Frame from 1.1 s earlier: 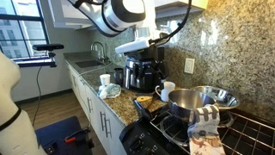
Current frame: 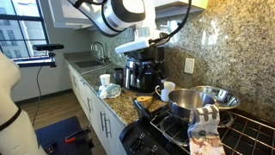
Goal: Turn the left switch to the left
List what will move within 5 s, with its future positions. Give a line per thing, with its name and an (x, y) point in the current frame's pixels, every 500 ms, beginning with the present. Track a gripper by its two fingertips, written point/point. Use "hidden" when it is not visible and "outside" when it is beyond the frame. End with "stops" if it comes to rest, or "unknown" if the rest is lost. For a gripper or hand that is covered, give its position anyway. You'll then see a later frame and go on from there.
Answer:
gripper: (162, 89)/(143, 88) (161, 92)/(143, 90) (150, 108)/(136, 101) (138, 124)/(128, 112) (135, 134)/(125, 121) (134, 140)/(124, 127) (135, 145)/(124, 131) (136, 147)/(123, 134) (138, 145)/(124, 133) (138, 144)/(124, 132) (140, 142)/(126, 131)

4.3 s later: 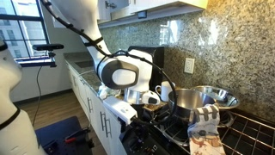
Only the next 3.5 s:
gripper: (138, 144)/(124, 132) (140, 142)/(125, 131) (140, 143)/(126, 131) (138, 142)/(127, 134) (136, 141)/(132, 138) stops

